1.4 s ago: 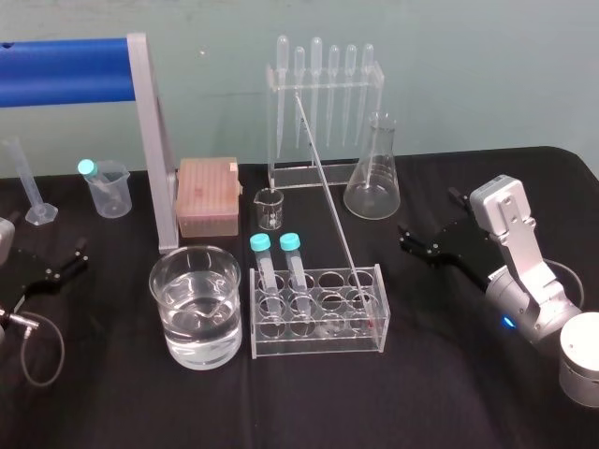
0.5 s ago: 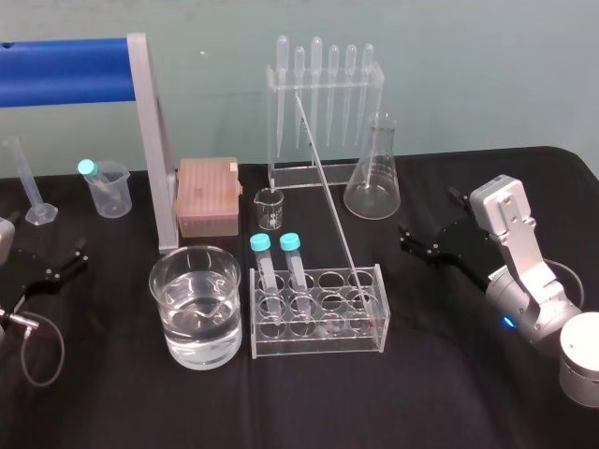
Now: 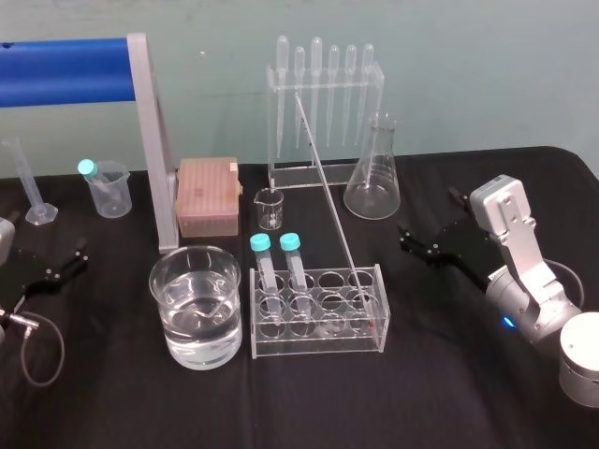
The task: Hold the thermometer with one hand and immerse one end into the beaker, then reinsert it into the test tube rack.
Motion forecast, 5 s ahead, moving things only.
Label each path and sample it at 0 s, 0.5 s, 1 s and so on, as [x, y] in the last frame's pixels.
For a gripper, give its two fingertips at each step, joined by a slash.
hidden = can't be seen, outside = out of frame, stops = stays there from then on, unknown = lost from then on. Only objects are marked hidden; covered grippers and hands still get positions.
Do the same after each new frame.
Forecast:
robot's right gripper: [400, 221]/[447, 192] [400, 221]/[447, 192] [413, 176]/[464, 156] [362, 118]/[415, 101] [304, 128]/[355, 109] [282, 141]/[333, 123] [280, 153]/[329, 135] [280, 160]/[328, 144] [280, 160]/[328, 145] [280, 160]/[328, 145] [287, 157]/[319, 146]

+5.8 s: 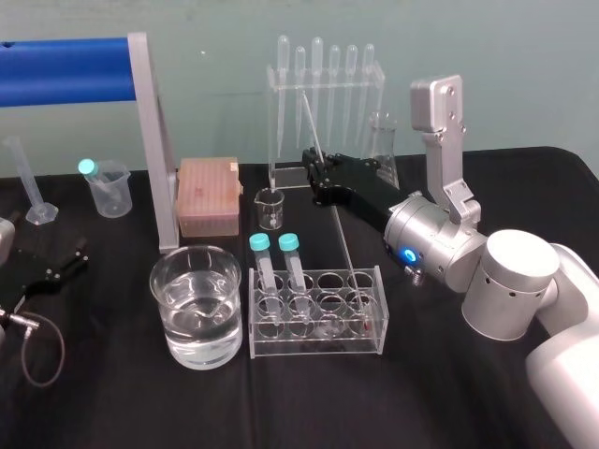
glass thermometer with red bulb: [335, 210] [335, 210] [338, 174] [329, 103] [279, 85] [230, 98] [197, 133] [170, 166] [166, 184] [164, 195] [166, 195]
robot's right gripper: [305, 154]/[308, 153] [305, 154]/[308, 152] [311, 116]/[315, 115] [310, 36]/[315, 34] outside [190, 7]/[194, 4] [154, 68]/[157, 65] [129, 115]/[132, 111] [124, 141]/[127, 137] [125, 148]/[128, 145] [128, 146]/[131, 143]

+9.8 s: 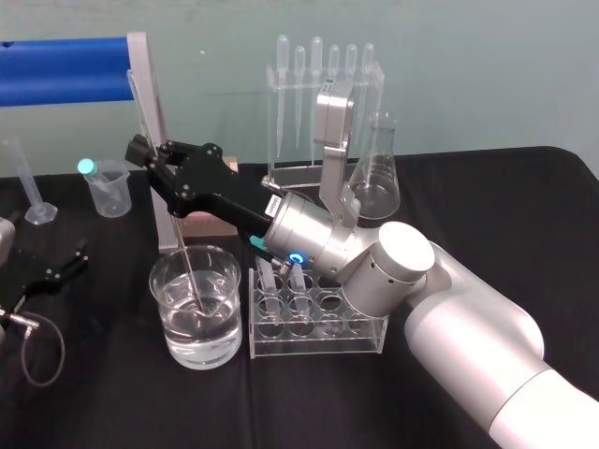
glass thermometer with red bulb: [168, 195] [168, 195] [168, 195] [163, 183] [200, 116] [273, 67] [322, 94] [371, 120] [380, 139] [365, 163] [356, 167]
robot's right gripper: [128, 146]/[131, 143] [128, 146]/[131, 143] [128, 146]/[131, 143] [123, 135]/[125, 131] [143, 60]/[146, 56] outside [366, 13]/[370, 10] [381, 70]/[385, 67] [361, 85]/[365, 82] [345, 106]/[349, 104] [334, 112]/[337, 110]

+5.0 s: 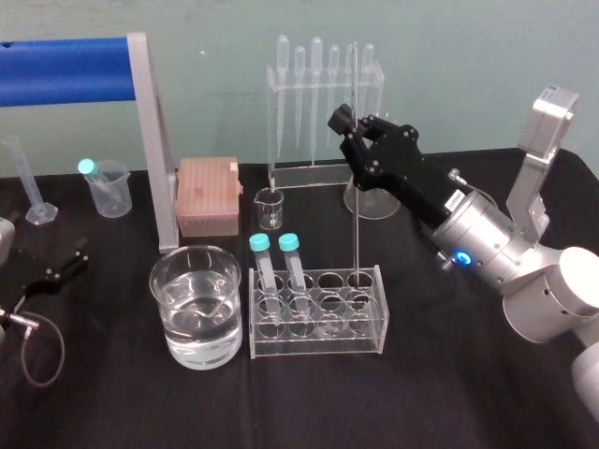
glass thermometer with red bulb: [356, 167] [355, 185] [355, 197] [355, 202] [356, 202] [352, 203] [331, 210] stops
robot's right gripper: [334, 112]/[337, 110] [332, 133]/[335, 131] [331, 147]/[334, 145] [332, 152]/[335, 150] [332, 152]/[335, 150] [323, 153]/[338, 143] [314, 158]/[345, 137] [312, 161]/[349, 136] [371, 134]/[424, 114] [424, 179]/[482, 167] [426, 191]/[483, 180]

